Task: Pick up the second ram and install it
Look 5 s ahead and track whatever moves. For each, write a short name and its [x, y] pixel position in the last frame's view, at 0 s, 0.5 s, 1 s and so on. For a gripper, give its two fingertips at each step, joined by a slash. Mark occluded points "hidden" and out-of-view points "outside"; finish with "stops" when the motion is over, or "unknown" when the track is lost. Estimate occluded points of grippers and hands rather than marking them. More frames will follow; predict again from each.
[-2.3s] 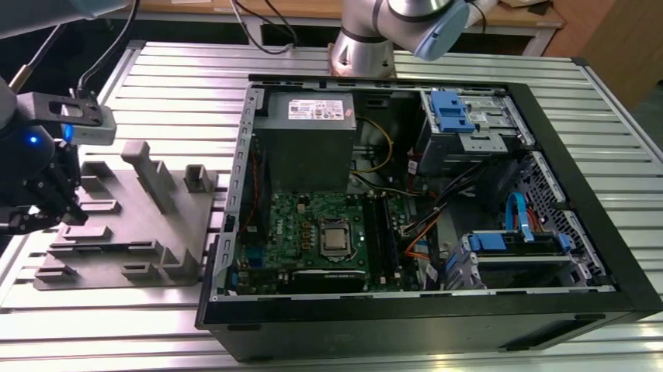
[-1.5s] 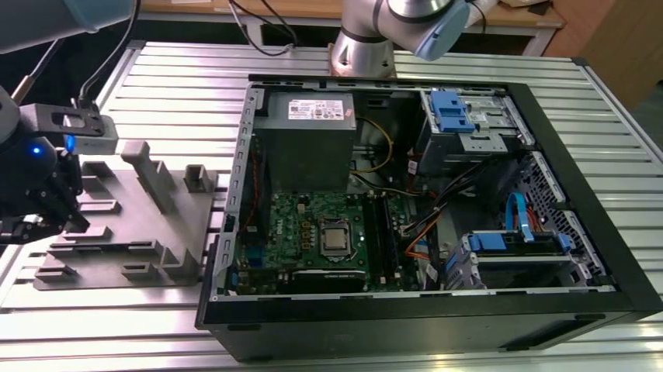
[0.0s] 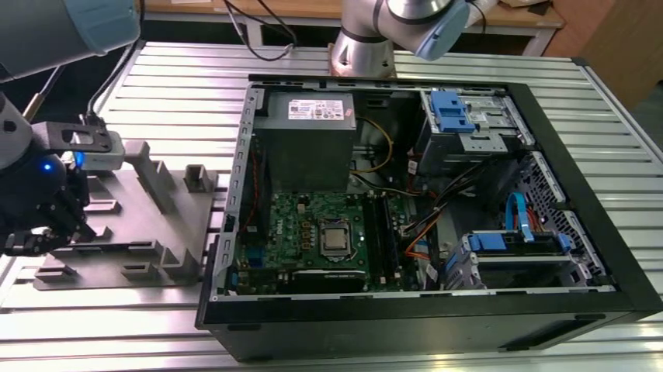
gripper: [85, 245]/[85, 245] [87, 247]/[87, 247] [89, 248]/[89, 248] [90, 249]/[90, 249] [90, 249]/[90, 249] [92, 246]/[89, 252] [94, 241]/[87, 257] stops

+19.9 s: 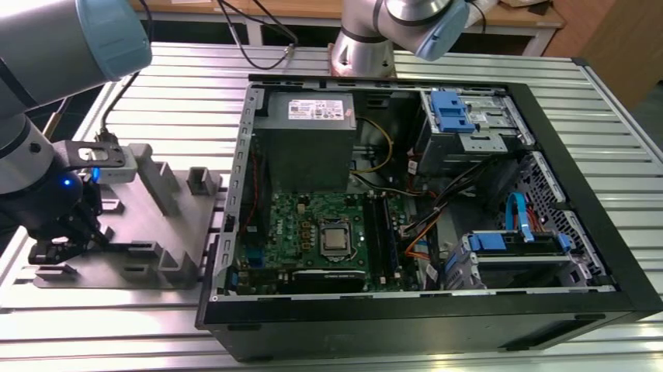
black RAM stick: [104, 249] [103, 248] [100, 245] [95, 241] [93, 238] [91, 235] [88, 232] [88, 231] [87, 230] [84, 227] [79, 222]
gripper: [99, 251]/[99, 251] [99, 251]/[99, 251] [96, 249]/[96, 249] [92, 245]/[92, 245] [88, 240]/[88, 240] [84, 236]/[84, 236] [83, 236]/[83, 236] [83, 236]/[83, 236] [82, 235]/[82, 235] [79, 232]/[79, 232] [73, 227]/[73, 227]

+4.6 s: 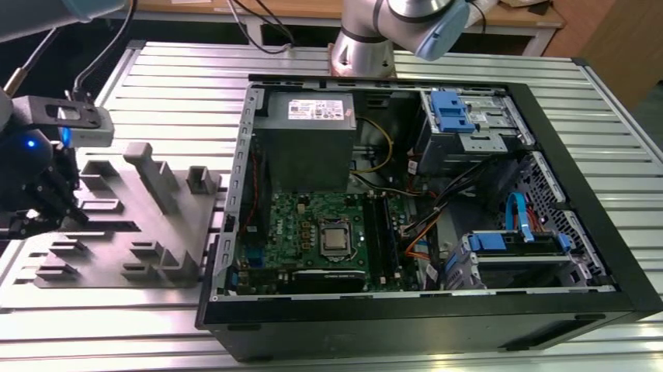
black RAM stick: [83, 226] [78, 221] [73, 215] [65, 209] [56, 201] [48, 193] [40, 185] [32, 176] [24, 168] [17, 160] [11, 153]
gripper: [78, 231]/[78, 231] [72, 226]/[72, 226] [65, 219]/[65, 219] [59, 214]/[59, 214] [50, 206]/[50, 206] [41, 198]/[41, 198] [32, 190]/[32, 190] [24, 182]/[24, 182] [14, 174]/[14, 174] [4, 165]/[4, 165] outside

